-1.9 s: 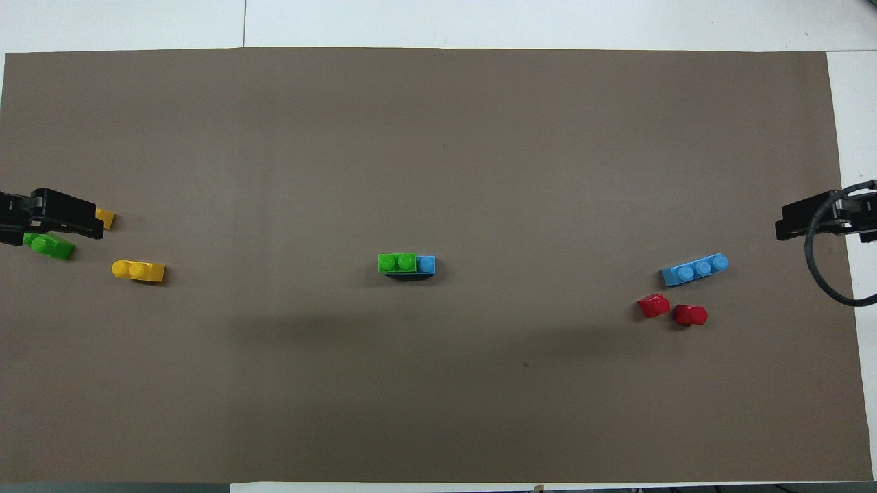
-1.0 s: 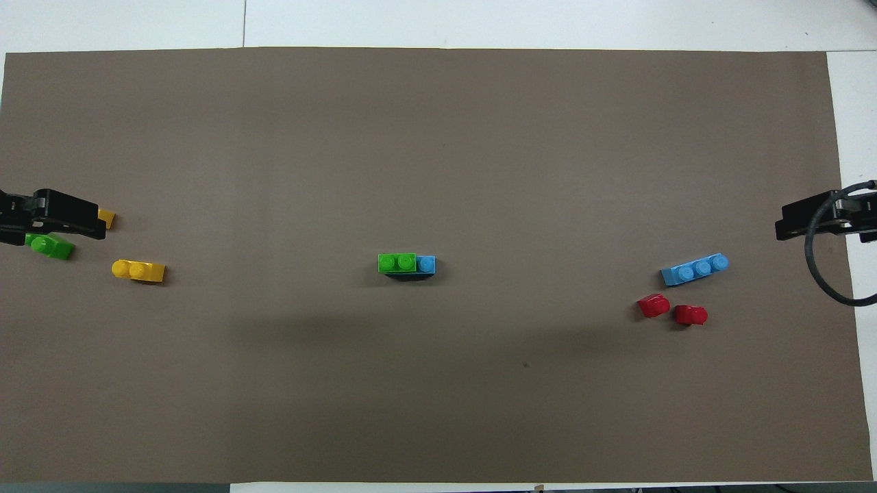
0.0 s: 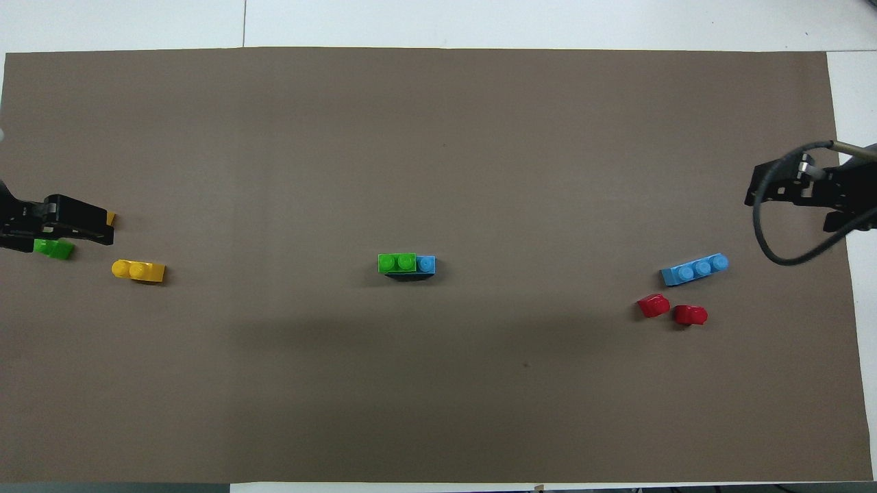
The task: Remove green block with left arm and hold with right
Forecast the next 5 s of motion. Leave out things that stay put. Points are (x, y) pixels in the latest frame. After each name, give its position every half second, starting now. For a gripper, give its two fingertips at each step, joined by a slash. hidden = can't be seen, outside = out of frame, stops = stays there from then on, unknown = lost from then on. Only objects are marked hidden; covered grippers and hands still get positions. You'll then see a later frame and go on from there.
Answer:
robot's left gripper: (105, 234)/(29, 242) (154, 221)/(85, 257) (219, 216)/(177, 276) (259, 211)/(246, 280) (305, 221)/(309, 285) (333, 222)/(344, 279) (340, 220)/(353, 273) (355, 223)/(370, 274) (376, 233)/(391, 280) stops
robot's right gripper: (820, 222)/(746, 195) (700, 230)/(659, 174) (618, 235)/(600, 175) (549, 249)/(540, 192) (496, 259)/(493, 203) (462, 281)/(458, 226) (450, 287)/(446, 235) (444, 286)/(441, 236) (431, 288)/(430, 239) (426, 291)/(424, 246) (424, 279)/(425, 257)

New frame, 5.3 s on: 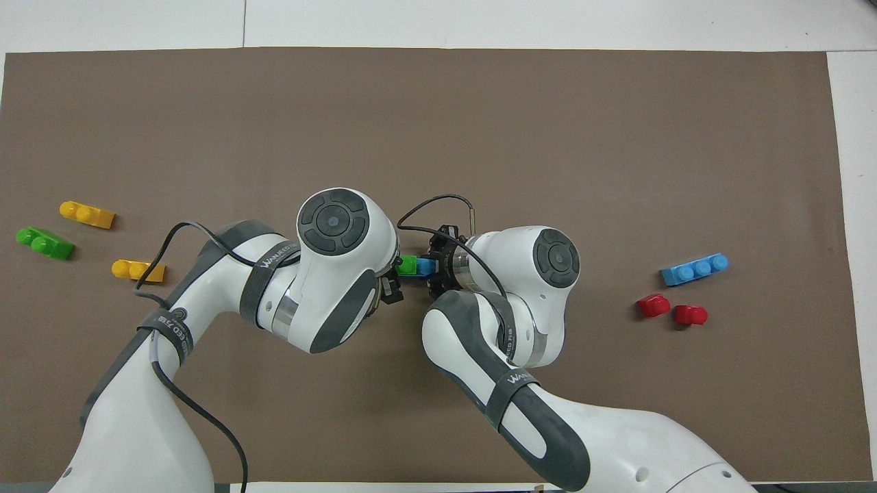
green block: (397, 264) (398, 262) (399, 259) (353, 232) (289, 224) (214, 217) (171, 217) (175, 218) (178, 219) (171, 223) (170, 223)
blue block: (408, 267) (409, 265) (410, 262) (413, 263) (469, 240) (569, 210) (626, 212) (633, 220) (640, 227) stops
robot's left gripper: (377, 233)/(392, 281) (387, 250)/(392, 271) (387, 250)/(392, 270) (337, 222)/(344, 242) (276, 214)/(278, 235) (203, 202)/(198, 223) (155, 201)/(146, 220) (162, 197)/(152, 213) (177, 203)/(166, 218) (176, 199)/(157, 219) (177, 184)/(140, 217)
robot's right gripper: (425, 276)/(425, 259) (427, 273)/(427, 256) (428, 272)/(427, 255) (427, 273)/(427, 256) (477, 247)/(475, 229) (592, 214)/(588, 196) (642, 222)/(638, 205) (652, 230)/(648, 213) (652, 233)/(649, 216) (653, 233)/(649, 216) (656, 241)/(648, 204)

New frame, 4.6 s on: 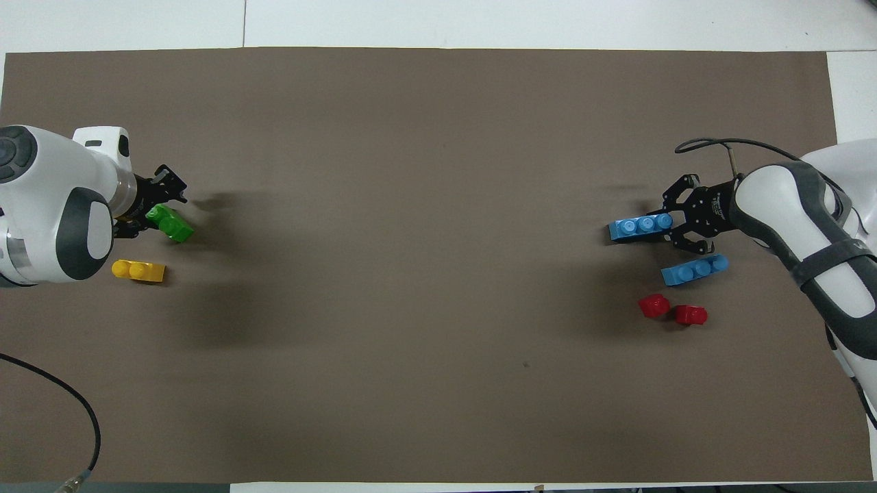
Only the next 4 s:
robot's left gripper: (178, 198)/(155, 220) (175, 183)/(136, 216) (152, 188)/(100, 213) (113, 207)/(45, 220) (94, 236)/(16, 242) (92, 240)/(16, 248) stops
robot's right gripper: (653, 233)/(649, 216) (658, 241)/(649, 201) (680, 225)/(667, 175) (732, 215)/(699, 163) (791, 220)/(734, 188) (838, 229)/(766, 219) (852, 224)/(777, 220) stops

